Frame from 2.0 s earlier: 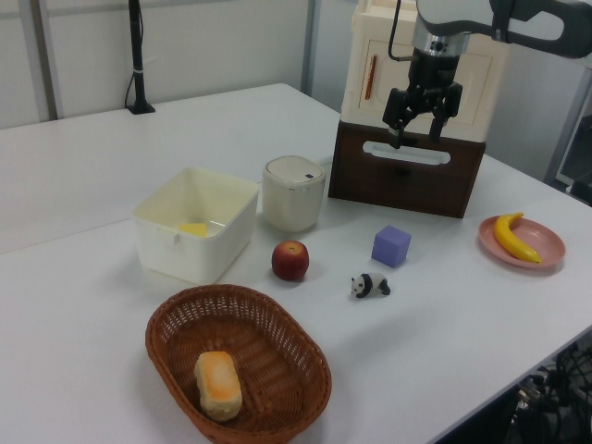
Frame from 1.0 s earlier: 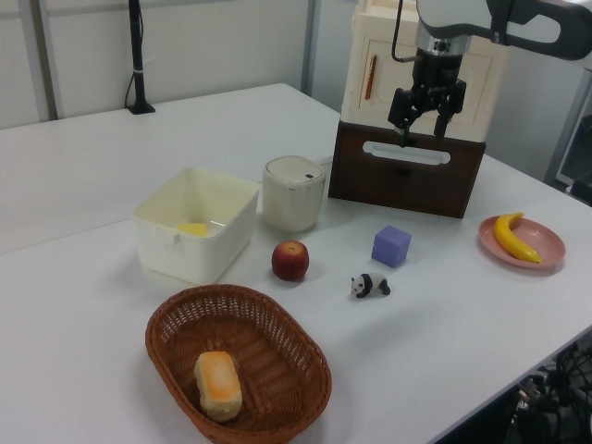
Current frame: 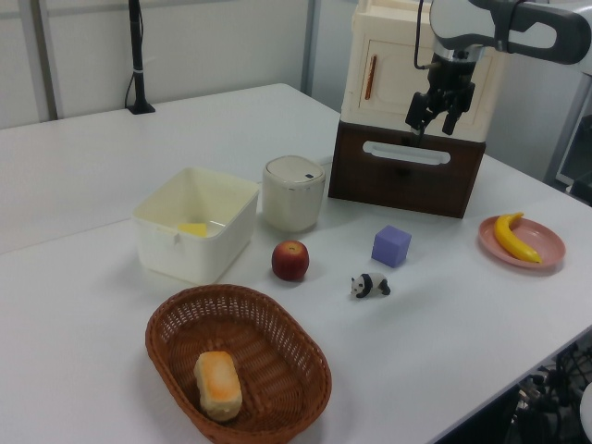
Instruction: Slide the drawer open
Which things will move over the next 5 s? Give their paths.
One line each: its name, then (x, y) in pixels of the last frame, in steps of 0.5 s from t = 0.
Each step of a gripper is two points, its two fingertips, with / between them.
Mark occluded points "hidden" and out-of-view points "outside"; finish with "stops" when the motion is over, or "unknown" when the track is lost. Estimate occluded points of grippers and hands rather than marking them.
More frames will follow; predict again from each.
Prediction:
gripper: (446, 133)/(416, 144) (451, 132)/(434, 150) (439, 137)/(427, 158) (436, 138)/(424, 159) (429, 143)/(417, 164) (420, 147)/(409, 169) (417, 151)/(406, 174) (417, 152)/(406, 175) stops

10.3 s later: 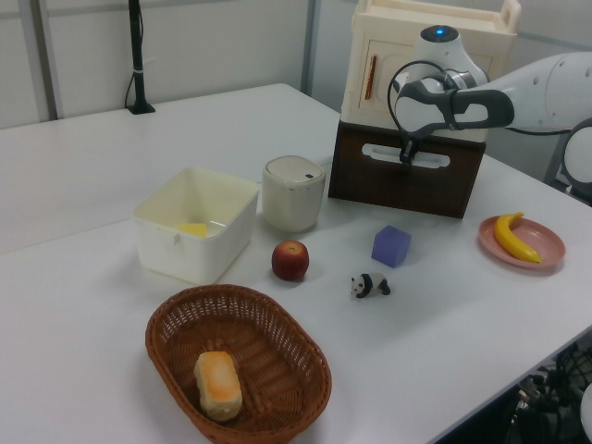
gripper: (409, 162)/(407, 166) (409, 163)/(407, 167) (408, 167)/(406, 171) (406, 169)/(404, 174) (404, 171)/(403, 176) (403, 171)/(402, 175) (402, 172)/(401, 176) (402, 172)/(401, 176) (399, 191)/(396, 200) (395, 184)/(373, 203) (420, 151)/(383, 159)

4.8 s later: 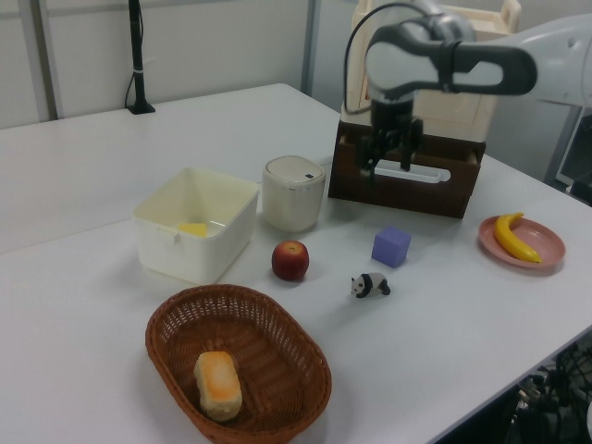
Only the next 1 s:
gripper: (403, 170)/(370, 184) (423, 143)/(384, 146) (418, 143)/(379, 146)

